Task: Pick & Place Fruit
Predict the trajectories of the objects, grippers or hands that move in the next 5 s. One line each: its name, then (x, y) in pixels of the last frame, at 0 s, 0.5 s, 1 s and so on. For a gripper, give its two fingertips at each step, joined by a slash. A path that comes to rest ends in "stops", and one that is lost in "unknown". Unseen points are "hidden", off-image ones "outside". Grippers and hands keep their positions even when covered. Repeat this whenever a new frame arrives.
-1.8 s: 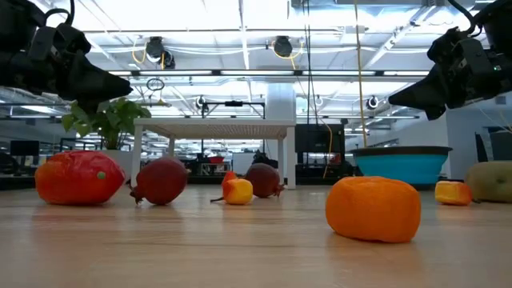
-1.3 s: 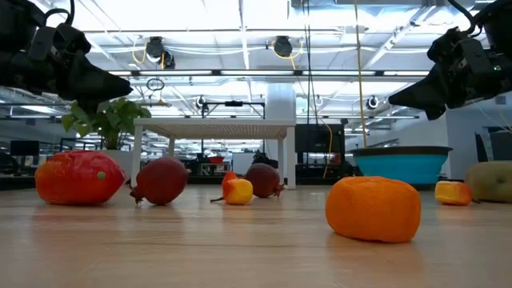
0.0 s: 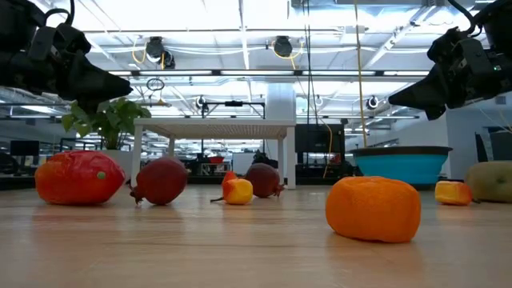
robot's left gripper: (131, 92)/(128, 86) (131, 92)/(128, 86) (131, 91)/(128, 86) (131, 91)/(128, 86) (131, 92)/(128, 86) (133, 52)/(130, 45) (132, 45)/(129, 38) (133, 47)/(130, 40) (134, 53)/(132, 47) stops
robot's right gripper: (391, 108)/(391, 108) (391, 108)/(391, 108) (391, 108)/(391, 108) (391, 109)/(391, 109) (391, 109)/(391, 109) (389, 29)/(389, 29) (377, 22)/(377, 22) (402, 76)/(402, 76) (436, 98)/(438, 99) (432, 102)/(451, 102) (431, 120)/(457, 117)

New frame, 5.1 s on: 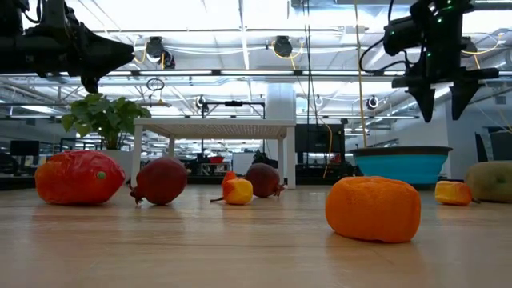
blue collapsible colander: (402, 167) (399, 166) (396, 165) (391, 161) (375, 121) (349, 59) (325, 45) (303, 40) (288, 35) stops
robot's left gripper: (135, 56)/(133, 49) (135, 56)/(133, 50) (135, 57)/(134, 51) (135, 57)/(134, 51) (134, 55)/(133, 48) (133, 49)/(131, 40) (136, 31)/(135, 21) (180, 13)/(182, 5) (219, 12)/(222, 6) (237, 21)/(249, 7) (245, 28)/(261, 18)
robot's right gripper: (433, 122)/(459, 119) (443, 157)/(472, 155) (424, 167)/(450, 171) (421, 165)/(428, 167) (407, 136)/(407, 136) (366, 69)/(366, 69) (344, 71)/(344, 71) (322, 59)/(322, 59) (312, 45)/(312, 45) stops

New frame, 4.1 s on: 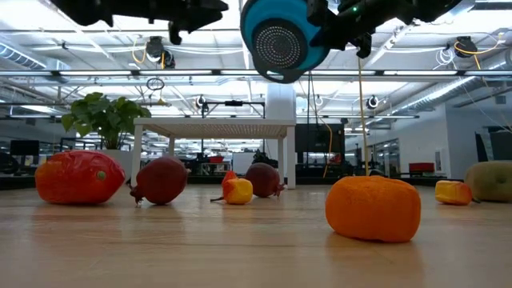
blue collapsible colander: (285, 34) (287, 36) (285, 36) (281, 37) (270, 42) (249, 50) (229, 54) (213, 54) (205, 63) (200, 77) (199, 84)
robot's left gripper: (224, 15)/(229, 6) (238, 23)/(252, 10) (246, 26)/(261, 18) (252, 31)/(253, 31) (245, 39)/(245, 39) (219, 49)/(219, 49) (206, 64)/(206, 64) (188, 62)/(188, 62) (177, 73)/(177, 73) (175, 90)/(175, 90) (169, 94)/(169, 94)
robot's right gripper: (310, 44)/(310, 44) (315, 46)/(315, 46) (313, 44)/(313, 44) (304, 41)/(305, 42) (299, 36)/(310, 42) (311, 34)/(324, 40) (335, 39)/(339, 40) (343, 41)/(343, 41) (355, 44)/(355, 44) (368, 49)/(368, 49) (367, 62)/(367, 62)

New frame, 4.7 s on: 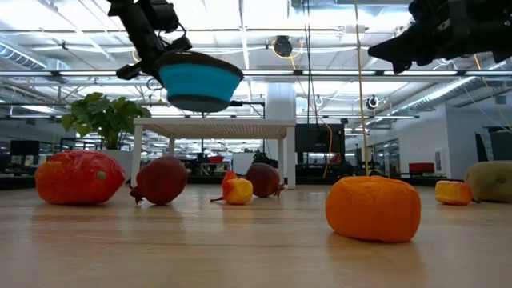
blue collapsible colander: (199, 81) (199, 86) (198, 92) (198, 95) (198, 96) (198, 96) stops
robot's left gripper: (171, 92)/(171, 92) (168, 94)/(168, 94) (174, 102)/(174, 102) (171, 103)/(171, 103) (171, 103)/(173, 102) (168, 104)/(175, 101) (164, 104)/(178, 98) (156, 81)/(171, 73) (166, 48)/(169, 46) (182, 32)/(182, 31) (181, 4)/(181, 3)
robot's right gripper: (367, 53)/(367, 53) (367, 63)/(367, 63) stops

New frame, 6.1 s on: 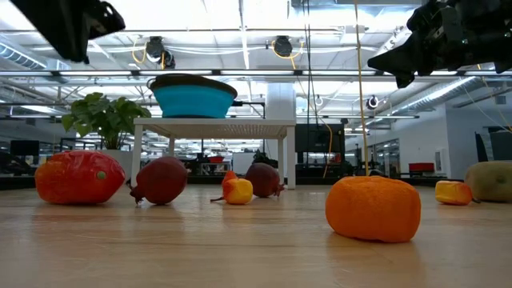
red mango: (80, 177) (80, 177) (80, 177) (82, 177) (84, 176) (85, 173) (118, 91) hidden hidden hidden hidden
robot's left gripper: (81, 66)/(73, 61) (98, 124)/(66, 118) (100, 141)/(45, 146) (100, 162)/(42, 174) (105, 171)/(49, 187) (102, 171)/(72, 181) (122, 102)/(101, 98) outside outside outside outside

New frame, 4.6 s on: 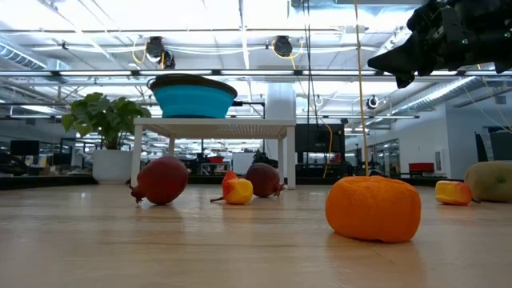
red mango: hidden hidden hidden hidden (207, 2) (203, 36) (199, 80) hidden hidden hidden hidden
robot's left gripper: outside outside outside outside (201, 2)/outside (196, 39)/(210, 34) (188, 81)/(202, 78) (180, 90)/(195, 88) (182, 100)/(196, 100) (181, 103)/(195, 102) (189, 76)/(207, 73)

